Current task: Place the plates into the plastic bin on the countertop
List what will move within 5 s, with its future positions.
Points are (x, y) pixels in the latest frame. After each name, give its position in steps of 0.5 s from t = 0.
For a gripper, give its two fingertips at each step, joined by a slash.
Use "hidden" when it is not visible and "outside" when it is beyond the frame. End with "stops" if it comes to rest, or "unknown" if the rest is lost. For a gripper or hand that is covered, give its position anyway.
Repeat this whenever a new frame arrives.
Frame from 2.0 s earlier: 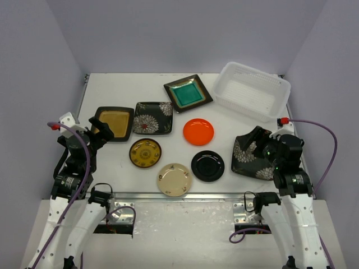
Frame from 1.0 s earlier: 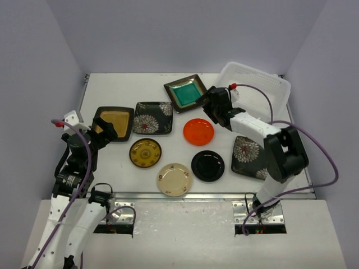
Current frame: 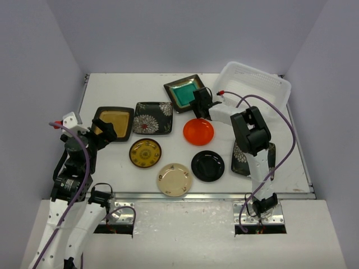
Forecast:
teal square plate: (188, 93) (187, 92) (185, 89) (182, 89) (193, 76) (232, 72) (246, 77) (246, 80) (249, 88) (242, 89) (236, 91)
white plastic bin: (252, 91) (252, 90) (252, 90) (253, 89) (253, 89) (253, 90) (254, 90) (255, 90) (252, 92) (248, 93) (242, 92)
robot's right gripper: (193, 104)/(196, 110) (192, 105)/(192, 105) (190, 99)/(190, 99) (188, 96)/(188, 96) (197, 78)/(197, 78) (235, 76)/(235, 76) (253, 84)/(253, 84) (257, 84)/(257, 84) (261, 91)/(261, 91) (254, 89)/(254, 89) (242, 93)/(242, 93)

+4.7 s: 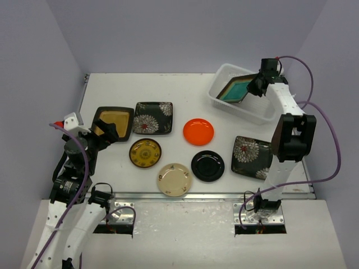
teal square plate: (239, 89) (234, 92) (230, 94) stops
white plastic bin: (247, 94) (239, 91) (232, 90) stops
yellow square plate: (113, 124) (113, 124) (113, 124) (113, 124) (113, 124) (113, 124) (113, 123) (112, 123) (110, 122) (112, 117) (148, 109)
robot's left gripper: (93, 132)/(114, 124) (95, 131)/(116, 125) (97, 131)/(118, 125) (101, 132)/(122, 126) (101, 139)/(120, 129) (102, 153)/(108, 135) (108, 141)/(110, 130) (107, 137)/(107, 136) (98, 131)/(98, 131) (100, 125)/(100, 125) (125, 115)/(125, 115)
robot's right gripper: (249, 89)/(249, 89) (241, 93)/(241, 93) (237, 95)/(245, 107) (235, 73)/(246, 87) (185, 132)/(198, 133) (200, 148)/(209, 145) (206, 156)/(216, 152) (210, 155)/(221, 152) (208, 153)/(221, 150) (195, 146)/(206, 143) (182, 113)/(192, 114)

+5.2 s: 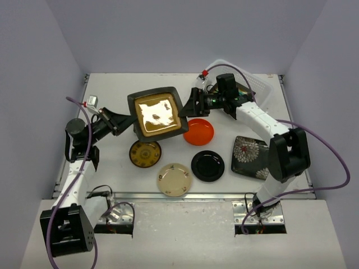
yellow square plate: (158, 114) (162, 117) (191, 114) (217, 99) (235, 90) (235, 90) (231, 92) stops
robot's left gripper: (135, 117)/(135, 117) (141, 121)/(141, 120) (125, 102)/(132, 94) (112, 121)/(126, 114) (116, 130)/(130, 123) (118, 130)/(132, 124) (120, 130)/(134, 124) (119, 132)/(133, 126) (121, 130)/(134, 120) (130, 120)/(139, 114) (140, 117)/(140, 117)
robot's right gripper: (180, 114)/(188, 115) (183, 115)/(183, 115) (209, 109)/(209, 109) (239, 95)/(239, 95) (249, 91)/(249, 91) (245, 90)/(245, 90) (238, 93)/(243, 100) (238, 89)/(247, 101) (199, 101)/(211, 104) (203, 154)/(208, 146) (204, 160)/(208, 151)

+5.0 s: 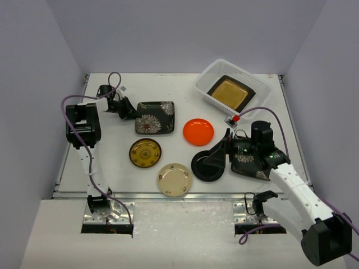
black floral square plate: (155, 118) (155, 119) (156, 116) (165, 124) (170, 127) (181, 117) (207, 96) (226, 82) (228, 88) (230, 92) (231, 94)
robot's left gripper: (141, 117)/(141, 117) (142, 123)/(142, 123) (139, 119)/(139, 118) (148, 126)/(148, 126) (151, 129)/(151, 128) (147, 127)/(153, 123) (116, 122)/(134, 118) (125, 133)/(143, 133) (130, 134)/(147, 135) (131, 134)/(148, 135) (137, 136)/(153, 137)
robot's right gripper: (204, 161)/(209, 152) (201, 153)/(208, 149) (194, 130)/(202, 129) (186, 121)/(192, 122) (184, 122)/(186, 123) (184, 125)/(185, 125) (227, 105)/(227, 106) (236, 87)/(237, 88) (239, 93)/(240, 95) (239, 90)/(251, 103) (221, 80)/(237, 90)

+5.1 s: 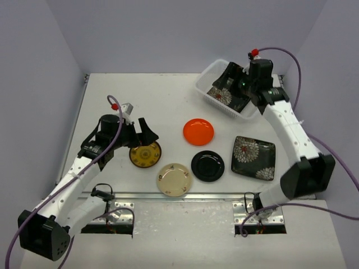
black floral square plate: (254, 158) (254, 158) (254, 158) (256, 160) (255, 158) (251, 119) (227, 84) (230, 82) (233, 87) (230, 91) (229, 91)
robot's left gripper: (142, 137)/(158, 137) (214, 139)/(228, 141) (232, 145)/(245, 146) (240, 148)/(242, 148) (240, 146)/(240, 146) (233, 111)/(233, 111) (207, 82)/(207, 82) (215, 85)/(215, 85) (219, 88)/(222, 84) (216, 83)/(221, 72) (188, 70)/(204, 58)
robot's right gripper: (217, 84)/(233, 92) (239, 126)/(256, 132) (251, 133)/(270, 139) (248, 137)/(266, 142) (246, 138)/(265, 143) (251, 134)/(270, 139) (250, 133)/(268, 138) (245, 136)/(263, 140) (246, 137)/(264, 141) (246, 137)/(264, 141) (231, 139)/(248, 141)

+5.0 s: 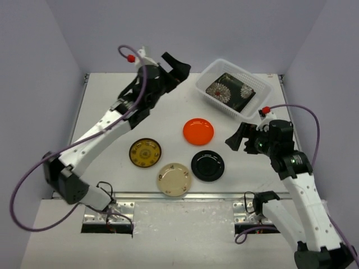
black round plate: (208, 166) (208, 166) (207, 165) (210, 144) (235, 99) (240, 85) (233, 92) stops
robot's left gripper: (172, 77)/(188, 66) (128, 128)/(149, 126) (133, 141)/(153, 143) (128, 137)/(148, 138) (125, 137)/(146, 138) (125, 137)/(145, 138) (125, 137)/(146, 139) (124, 137)/(144, 138) (119, 136)/(140, 136) stops
robot's right gripper: (227, 141)/(244, 143) (218, 163)/(233, 164) (219, 163)/(219, 163) (226, 141)/(226, 141) (245, 105)/(245, 105) (244, 97)/(244, 97) (238, 84)/(240, 101) (212, 88)/(225, 100) (203, 142)/(215, 150) (207, 137)/(207, 139) (203, 134)/(205, 137)

